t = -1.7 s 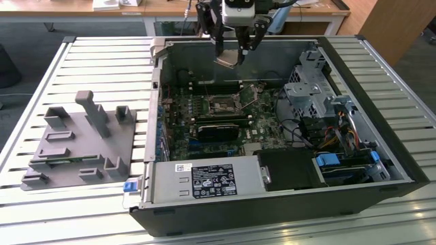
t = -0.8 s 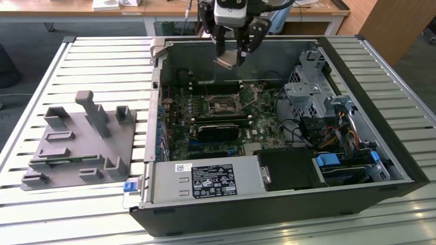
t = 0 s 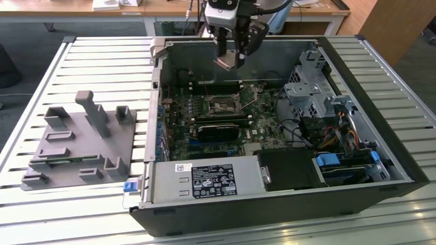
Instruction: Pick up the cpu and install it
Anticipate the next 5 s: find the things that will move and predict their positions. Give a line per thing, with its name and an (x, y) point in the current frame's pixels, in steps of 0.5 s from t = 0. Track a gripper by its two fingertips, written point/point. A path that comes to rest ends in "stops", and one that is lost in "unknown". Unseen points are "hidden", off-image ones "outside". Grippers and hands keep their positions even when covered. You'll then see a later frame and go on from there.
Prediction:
gripper: (238, 72)/(223, 62) (237, 73)/(223, 63) (236, 75)/(224, 64) (236, 76)/(225, 64) (235, 77)/(226, 64) (234, 77)/(226, 65) (234, 78)/(227, 65) stops

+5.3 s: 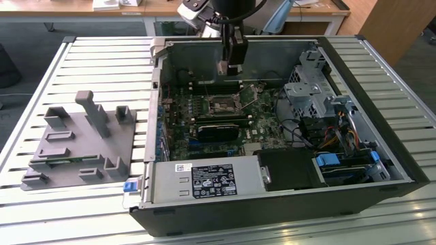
silver square CPU: (228, 67) (228, 69) (228, 71) (228, 72) (227, 74) (227, 75) (227, 77) (227, 79) (226, 81) stops
gripper: (231, 81)/(227, 68) (231, 82)/(227, 69) (231, 84)/(227, 71) (231, 85)/(227, 72) (231, 87)/(226, 74) (230, 88)/(226, 75) (230, 89)/(226, 77) (229, 91)/(225, 78) (229, 93)/(225, 81) stops

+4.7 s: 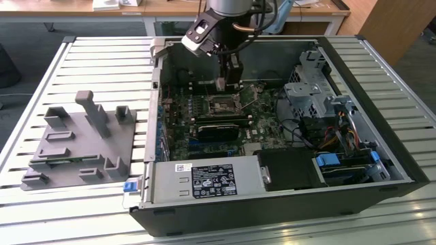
silver square CPU: (226, 84) (227, 85) (227, 85) (226, 87) (226, 88) (226, 89) (226, 90) (225, 92) stops
gripper: (229, 96)/(225, 83) (230, 97)/(226, 84) (230, 98)/(226, 85) (229, 99)/(226, 86) (229, 100)/(225, 88) (229, 101)/(225, 89) (229, 103)/(225, 91) stops

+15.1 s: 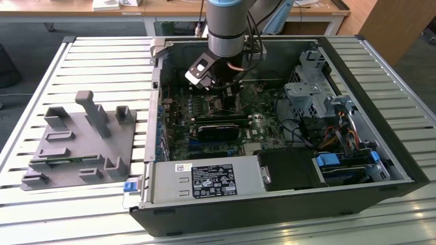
gripper: (225, 116)/(222, 102) (225, 115)/(222, 102) (225, 115)/(222, 102) (225, 115)/(222, 102) (225, 115)/(222, 102) (225, 114)/(222, 101) (225, 112)/(222, 100) (225, 109)/(223, 103) (224, 106)/(224, 105) stops

